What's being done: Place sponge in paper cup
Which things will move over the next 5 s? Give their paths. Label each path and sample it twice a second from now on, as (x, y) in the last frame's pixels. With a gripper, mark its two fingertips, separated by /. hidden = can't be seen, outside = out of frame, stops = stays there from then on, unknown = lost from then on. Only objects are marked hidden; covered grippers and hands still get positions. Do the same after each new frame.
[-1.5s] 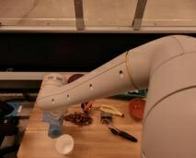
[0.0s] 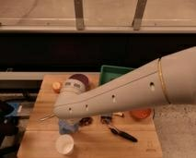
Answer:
blue sponge: (69, 126) (71, 126) (73, 128) (74, 130) (74, 131) (72, 128) (71, 128) (70, 128) (70, 129) (69, 133) (68, 136)
robot's right gripper: (77, 119)/(78, 118) (80, 122)/(81, 121) (84, 124)/(86, 123) (86, 127)/(87, 126) (86, 128)/(87, 127) (82, 124)/(83, 122) (80, 124)/(81, 122) (78, 123)/(80, 122) (77, 124)/(78, 122) (76, 128)/(77, 127) (75, 131)/(76, 130)

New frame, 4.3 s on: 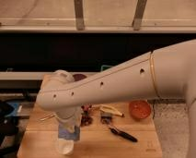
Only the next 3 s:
blue sponge: (69, 132) (68, 135) (69, 137) (69, 139) (69, 139) (69, 140) (76, 138)
robot's right gripper: (76, 127)/(78, 125) (75, 130)/(76, 129) (76, 133)/(77, 132) (76, 134)/(77, 133) (75, 136)/(79, 131) (70, 144)/(84, 125) (67, 146)/(85, 123)

